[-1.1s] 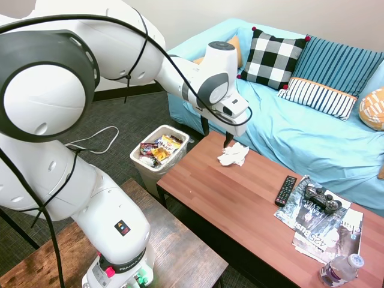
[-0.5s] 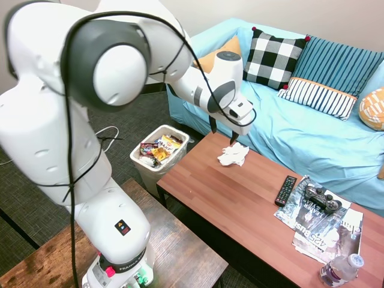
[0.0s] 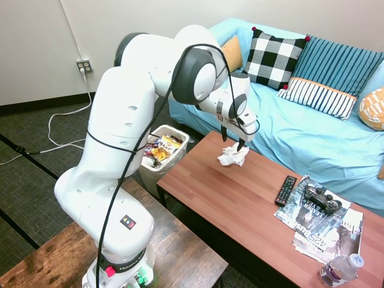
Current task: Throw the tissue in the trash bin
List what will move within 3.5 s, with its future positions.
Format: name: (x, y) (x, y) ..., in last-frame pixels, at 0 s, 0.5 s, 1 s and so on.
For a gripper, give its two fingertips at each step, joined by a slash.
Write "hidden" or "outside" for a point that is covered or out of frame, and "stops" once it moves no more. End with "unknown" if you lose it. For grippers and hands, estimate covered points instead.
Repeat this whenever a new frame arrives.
crumpled white tissue: (233, 155) (233, 155) (233, 155) (233, 155) (224, 144) (209, 138) (190, 140) (172, 143)
robot gripper: (224, 142)/(238, 151) (229, 147)/(241, 156) (232, 149)/(240, 155) (234, 150)/(239, 154) (226, 139)/(229, 142) (211, 131)/(214, 134) (190, 133)/(195, 135) (169, 134)/(175, 136)

